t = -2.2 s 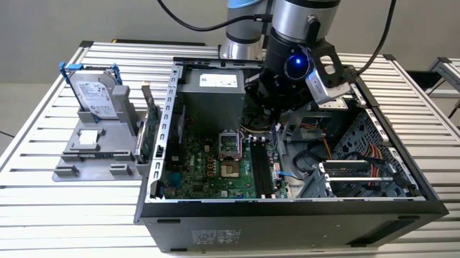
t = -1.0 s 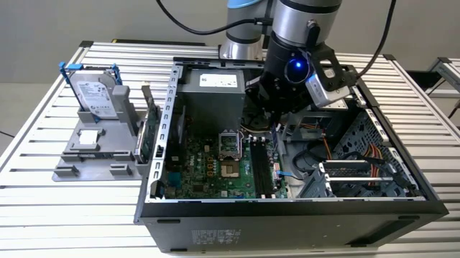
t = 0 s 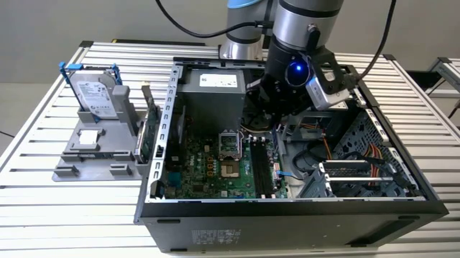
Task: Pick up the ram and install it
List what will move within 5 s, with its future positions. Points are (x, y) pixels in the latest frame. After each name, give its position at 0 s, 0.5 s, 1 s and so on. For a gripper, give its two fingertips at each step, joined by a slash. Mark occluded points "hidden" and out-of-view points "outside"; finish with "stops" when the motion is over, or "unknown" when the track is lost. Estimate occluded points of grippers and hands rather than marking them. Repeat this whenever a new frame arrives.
gripper: (273, 126)/(273, 126) (273, 127)/(273, 127) (273, 128)/(273, 128) (273, 129)/(273, 129) (273, 130)/(273, 130) (273, 131)/(273, 131) (273, 132)/(273, 132) stops

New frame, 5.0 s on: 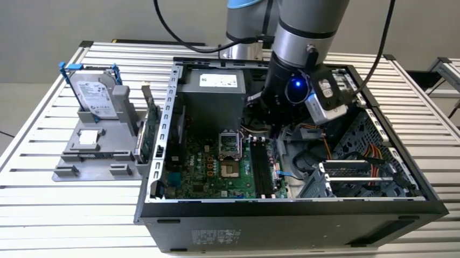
RAM stick: (274, 143) (274, 144) (274, 145) (274, 145) (274, 147) (274, 148) (274, 149) (274, 150) stops
gripper: (273, 136)/(273, 136) (273, 137)/(273, 137) (273, 137)/(273, 137) (273, 139)/(273, 139) (273, 140)/(273, 140) (273, 141)/(273, 141) (273, 142)/(273, 142) (273, 143)/(273, 143) stops

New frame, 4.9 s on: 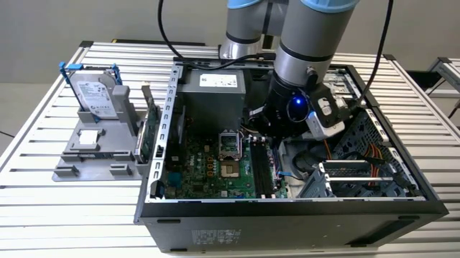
gripper: (274, 146)/(274, 146) (273, 148)/(273, 148) (273, 149)/(273, 149) (273, 151)/(273, 151) (273, 151)/(273, 151) (272, 151)/(272, 151) (272, 152)/(272, 152) (272, 153)/(272, 153) (272, 155)/(272, 155) stops

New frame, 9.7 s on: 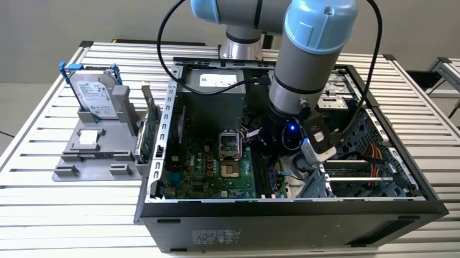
gripper: (270, 163)/(270, 163) (270, 164)/(270, 164) (270, 164)/(270, 164) (270, 164)/(270, 164) (270, 164)/(270, 164) (270, 164)/(270, 164) (269, 165)/(269, 165) (269, 166)/(269, 166) (269, 166)/(269, 166) (269, 166)/(269, 166) (289, 163)/(250, 162)

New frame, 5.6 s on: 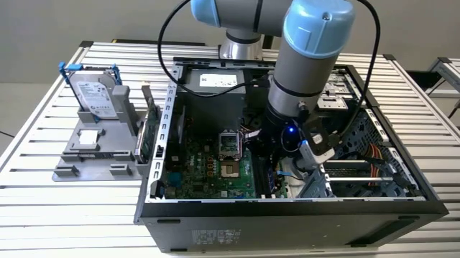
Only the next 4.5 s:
gripper: (290, 161)/(251, 161) (292, 156)/(252, 155) (294, 152)/(253, 151) (295, 150)/(254, 150) (273, 154)/(273, 154) stops

